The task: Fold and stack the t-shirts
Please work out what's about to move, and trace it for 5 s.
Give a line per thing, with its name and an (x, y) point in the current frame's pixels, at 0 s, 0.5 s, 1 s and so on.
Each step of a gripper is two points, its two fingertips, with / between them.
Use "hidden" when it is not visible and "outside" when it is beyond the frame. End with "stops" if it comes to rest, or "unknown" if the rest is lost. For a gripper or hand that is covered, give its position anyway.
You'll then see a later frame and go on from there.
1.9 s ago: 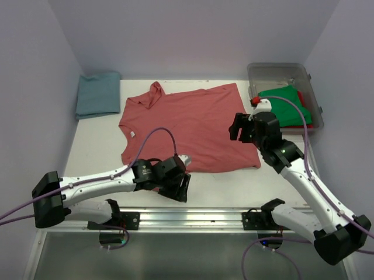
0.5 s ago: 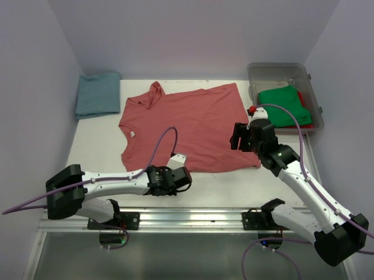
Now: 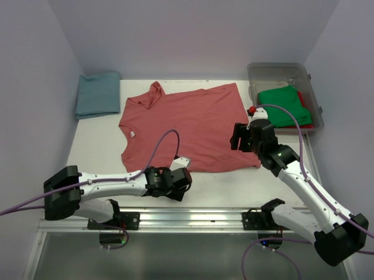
left gripper: (174, 198)/(181, 200) (173, 199)/(180, 200) (168, 193)/(176, 195) (171, 194)/(178, 196) (173, 199)/(180, 201) (170, 195)/(176, 196) (164, 186)/(168, 186) (154, 169)/(157, 170) (146, 162)/(149, 162) (141, 160)/(144, 160) (137, 158)/(140, 159)
right gripper: (233, 149)/(242, 150) (234, 149)/(242, 151) (235, 149)/(243, 151) (236, 149)/(244, 152) (236, 150)/(244, 152) (237, 152)/(244, 154) (238, 156)/(245, 158) (238, 159)/(245, 161) (242, 161)/(248, 164) (246, 164)/(252, 168) (248, 166)/(254, 171)

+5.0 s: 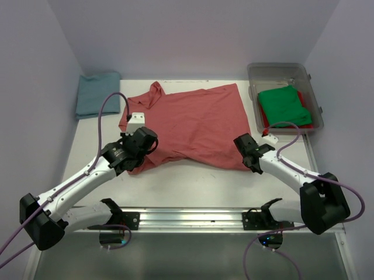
left gripper: (137, 158)/(140, 159) (136, 158)/(139, 158) (138, 158)/(141, 159) (142, 155)/(145, 155) (139, 150)/(142, 150) (139, 148)/(142, 148) stops
right gripper: (248, 166)/(254, 171) (246, 167)/(252, 171) (247, 161)/(250, 164) (246, 145)/(249, 147) (243, 132)/(246, 134) (242, 125)/(245, 127) (243, 129)/(246, 131) (242, 130)/(245, 132) (241, 130)/(244, 132) (240, 128)/(243, 130) (245, 132)/(248, 134)

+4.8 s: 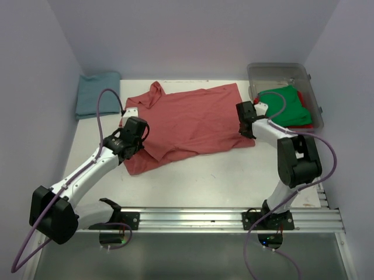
salmon-red t-shirt: (183, 124) (183, 124) (185, 117) (189, 113) (176, 121) (183, 131) (187, 111) (179, 108) (179, 141) (181, 152) (184, 149)
left gripper: (138, 148)/(141, 148) (138, 146)/(141, 146) (124, 122)/(126, 123) (83, 94)/(86, 97) (30, 80)/(34, 84) (69, 44)/(72, 46) (126, 31)/(128, 34) (121, 79)/(124, 81) (126, 128)/(128, 130) (137, 149)/(140, 150) (148, 155)/(152, 154)
right gripper: (243, 133)/(246, 135) (248, 131)/(251, 134) (264, 109)/(266, 111) (270, 94)/(273, 94) (299, 86)/(303, 86) (285, 55)/(288, 56) (248, 51)/(249, 54) (246, 79)/(248, 81) (238, 121)/(241, 123) (228, 132)/(231, 134) (220, 131)/(224, 131)

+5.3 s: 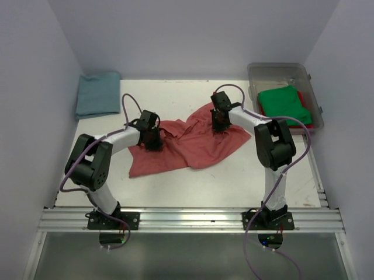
salmon-red t-shirt: (189, 143) (186, 115) (183, 108) (181, 109) (181, 117) (181, 126) (181, 132) (182, 136) (183, 144) stops
left gripper: (155, 149)/(159, 148) (148, 114)/(152, 114) (138, 97)/(141, 98) (129, 107)/(131, 109) (127, 147)/(129, 149) (127, 162)/(128, 164) (126, 172)/(128, 174) (124, 175)/(126, 176) (113, 138)/(127, 153) (134, 113)/(143, 120) (153, 111)/(159, 108)
right gripper: (217, 129)/(221, 129) (222, 108)/(225, 109) (227, 97)/(229, 98) (233, 107)/(235, 109) (241, 139)/(245, 139) (245, 150)/(249, 151) (247, 159)/(251, 160) (250, 162)/(254, 163) (244, 151)/(255, 152) (233, 134)/(245, 135) (228, 136)/(238, 137)

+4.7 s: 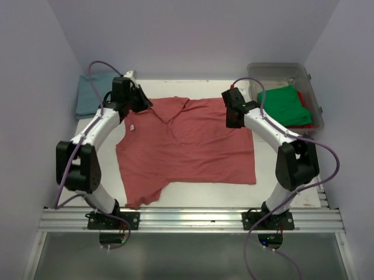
left gripper: (149, 106)/(153, 104) (157, 116)/(165, 111) (157, 118)/(165, 113) (160, 119)/(167, 114) (161, 112)/(164, 110) (151, 98)/(153, 96) (150, 94)/(152, 92) (146, 84)/(148, 82) (139, 72)/(144, 66) (125, 64)/(144, 68) (139, 102)/(149, 102)
right gripper: (228, 127)/(238, 127) (227, 145)/(237, 145) (226, 145)/(237, 145) (227, 146)/(237, 146) (227, 146)/(237, 146) (227, 146)/(237, 146) (227, 146)/(237, 146) (227, 146)/(237, 146) (227, 146)/(237, 146) (225, 139)/(237, 140) (219, 109)/(228, 110)

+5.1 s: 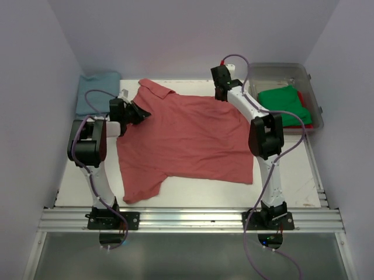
salmon-red t-shirt: (182, 139) (183, 139) (186, 136) (186, 132) stops
left gripper: (146, 117)/(151, 114) (141, 131)/(145, 128) (140, 135)/(144, 133) (140, 137)/(144, 135) (141, 127)/(145, 124) (143, 142)/(149, 138) (141, 172)/(155, 166) (137, 190)/(159, 183) (133, 196)/(160, 191) (137, 198)/(158, 195) (142, 199)/(155, 198)
right gripper: (217, 99)/(225, 100) (229, 101)/(235, 103) (235, 96)/(239, 98) (229, 90)/(231, 94) (215, 72)/(217, 85) (221, 103)/(225, 113) (233, 148)/(242, 151) (236, 156)/(245, 158) (237, 158)/(245, 161) (239, 160)/(247, 162) (242, 161)/(249, 163)

